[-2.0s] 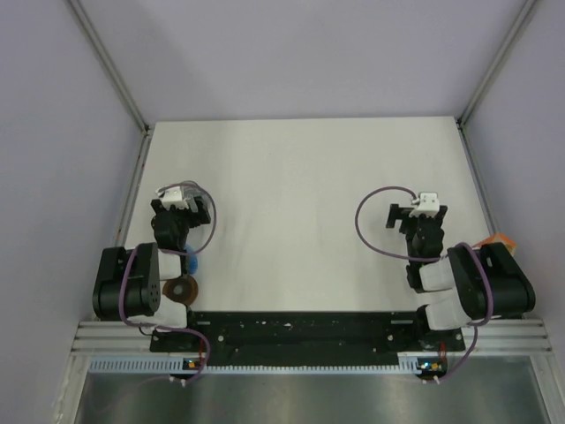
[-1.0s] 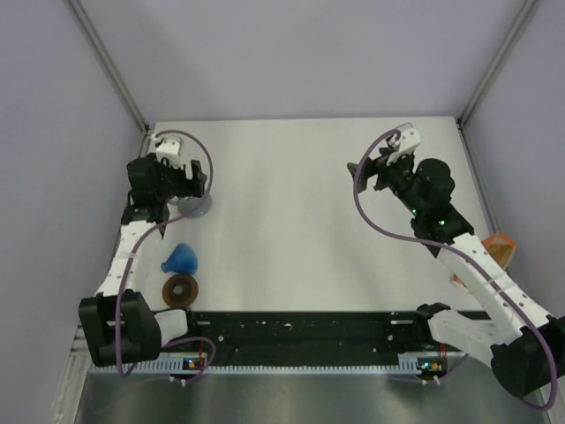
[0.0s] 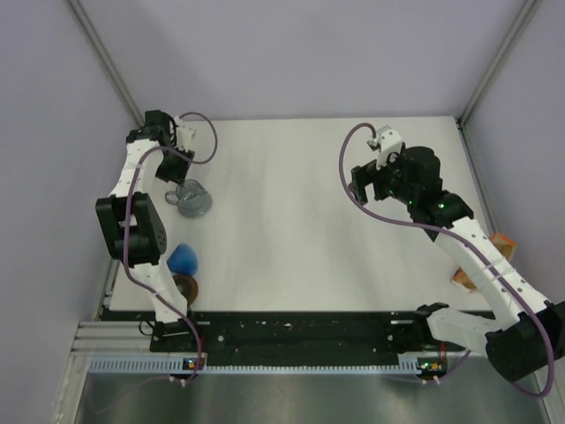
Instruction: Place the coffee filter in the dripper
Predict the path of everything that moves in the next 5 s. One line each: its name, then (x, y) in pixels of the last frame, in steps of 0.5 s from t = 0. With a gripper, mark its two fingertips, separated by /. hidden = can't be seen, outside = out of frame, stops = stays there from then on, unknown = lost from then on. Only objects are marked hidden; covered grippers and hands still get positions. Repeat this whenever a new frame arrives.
glass coffee server: (192, 199) (229, 199) (267, 200) (285, 200) stops
robot's left gripper: (169, 182)/(183, 186) (195, 189)/(195, 189) (256, 191)/(256, 191) (273, 191)/(273, 191) (269, 192)/(287, 197) (220, 174)/(245, 185) (152, 224)/(181, 229) (149, 240)/(177, 251) (146, 287)/(171, 292) (154, 286)/(177, 289) (164, 292)/(177, 293)

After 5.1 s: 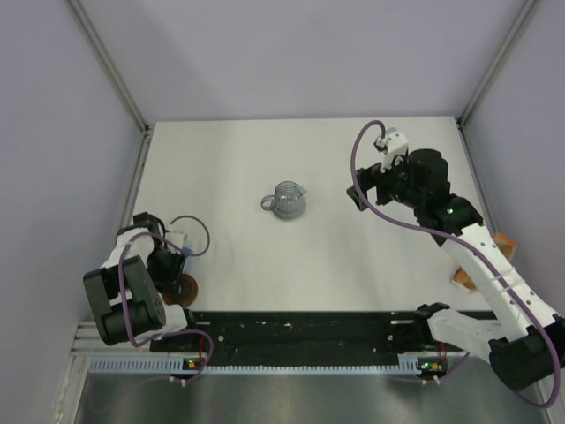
wooden ring holder: (180, 290) (172, 276) (185, 248) (203, 218) (213, 206) (217, 198) (249, 178) (257, 175) (256, 172) (251, 172) (247, 171)
blue cone dripper: (178, 259) (174, 251) (166, 249) (159, 248) (171, 250) (179, 258) (180, 269) (178, 280) (165, 294) (147, 299) (141, 299)
robot's left gripper: (163, 292)/(176, 293) (152, 271)/(166, 274) (159, 255)/(172, 258) (187, 212)/(200, 216) (196, 202)/(209, 207) (197, 197)/(209, 202) (196, 171)/(220, 181) (223, 177)/(240, 181) (240, 183)/(246, 182) (242, 179)/(243, 178) (236, 175)/(238, 174)
robot's right gripper: (348, 190)/(377, 174) (349, 190)/(378, 174) (345, 187)/(373, 173) (261, 204)/(277, 192) (219, 213)/(229, 205) (223, 209)/(224, 209) (271, 180)/(273, 177) (270, 175)/(270, 174) (269, 177)/(269, 176) (263, 183)/(265, 175) (254, 184)/(274, 149)

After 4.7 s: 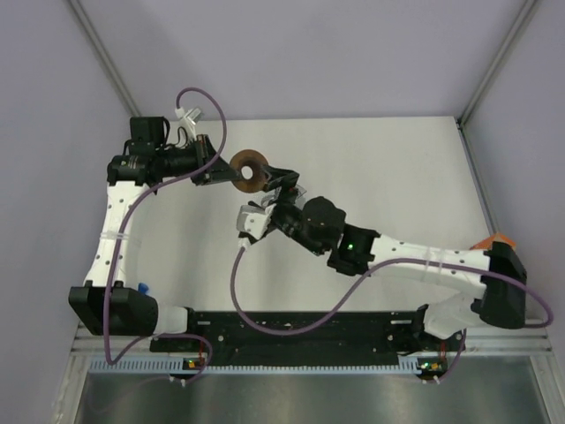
wooden ring holder: (249, 171) (245, 171) (245, 175) (245, 174) (256, 175) (280, 179) (290, 185) stops
blue cone dripper: (141, 299) (141, 299) (145, 299) (153, 299) (156, 300) stops
robot's left gripper: (239, 175)/(240, 175) (235, 176)/(237, 176) (236, 179)/(237, 179) (236, 180)/(238, 179) (228, 180)/(243, 177) (209, 177)/(231, 175) (208, 177)/(230, 175) (209, 177)/(231, 175) (209, 177)/(231, 176) (173, 200)/(200, 205) (130, 281)/(152, 296)
robot's right gripper: (249, 200)/(261, 165) (256, 162)/(278, 139) (252, 180)/(270, 167) (252, 174)/(262, 168) (269, 166)/(273, 164) (303, 174)/(308, 172) (299, 183)/(303, 180) (294, 185)/(299, 182) (290, 187)/(305, 178) (290, 179)/(306, 168) (292, 184)/(309, 172)

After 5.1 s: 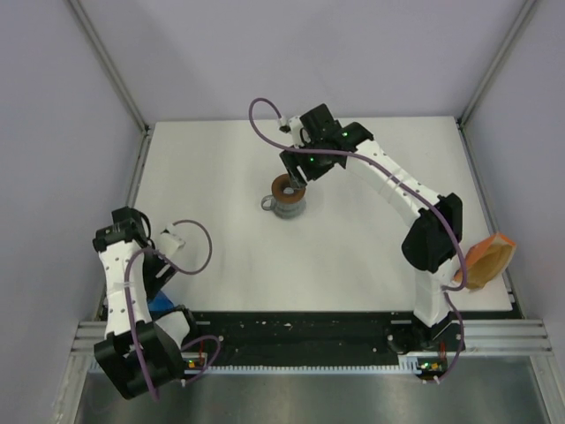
blue cone dripper: (157, 300) (157, 296) (167, 251) (210, 191) (221, 182) (246, 177) (271, 172) (284, 171) (288, 171) (288, 173) (289, 177)
robot's left gripper: (130, 285)/(150, 301) (139, 295)/(141, 296) (152, 253)/(152, 253) (198, 199)/(198, 199) (211, 191)/(211, 191) (214, 173)/(231, 171) (242, 154)/(257, 155) (261, 159)/(269, 158) (274, 167)/(281, 166) (278, 173)/(278, 173) (280, 179)/(280, 179)
robot's right gripper: (293, 186)/(309, 175) (293, 186)/(310, 174) (287, 185)/(304, 173) (229, 183)/(243, 173) (229, 183)/(238, 179) (260, 170)/(261, 169) (286, 163)/(287, 163) (296, 175)/(297, 174) (299, 173)/(300, 173) (299, 175)/(300, 175) (296, 177)/(303, 175)

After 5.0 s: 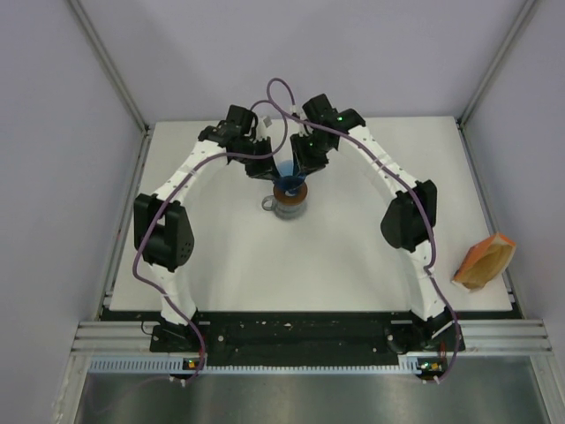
robot's left gripper: (280, 179)/(280, 179) (278, 177)/(278, 177) (278, 181)/(278, 181) (279, 182)/(279, 182) (278, 184)/(278, 184) (278, 184)/(278, 183) (275, 184)/(281, 183) (264, 175)/(286, 175) (246, 152)/(274, 156) (210, 161)/(241, 167) (204, 162)/(235, 167)
robot's right gripper: (295, 176)/(303, 175) (297, 177)/(298, 177) (295, 181)/(296, 181) (296, 184)/(297, 183) (294, 185)/(295, 185) (294, 184)/(296, 184) (291, 183)/(298, 182) (286, 175)/(307, 170) (298, 160)/(326, 149) (354, 172)/(387, 165) (467, 180)/(490, 195)

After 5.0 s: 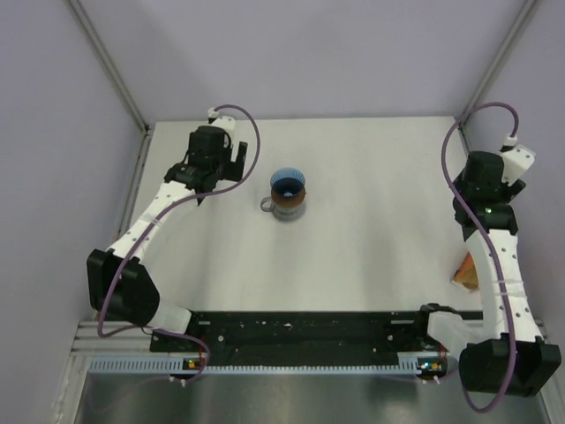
orange coffee filter pack: (485, 262) (485, 262) (485, 262) (484, 262) (480, 260) (453, 243) (375, 214) (290, 215) hidden hidden (256, 232)
robot's left gripper: (204, 162)/(235, 167) (207, 161)/(238, 167) (209, 163)/(239, 169) (208, 163)/(239, 170) (208, 164)/(239, 170) (207, 164)/(237, 170) (194, 165)/(224, 169) (171, 175)/(201, 174) (194, 191)/(217, 195) (215, 202)/(234, 208) (221, 208)/(239, 214)
robot's right gripper: (471, 182)/(494, 198) (475, 210)/(497, 232) (483, 214)/(507, 241) (480, 225)/(499, 248) (483, 232)/(490, 241) (465, 221)/(466, 222) (383, 167)/(383, 167) (259, 215)/(259, 214) (239, 239)/(239, 239) (235, 246)/(238, 238) (235, 243)/(235, 243)

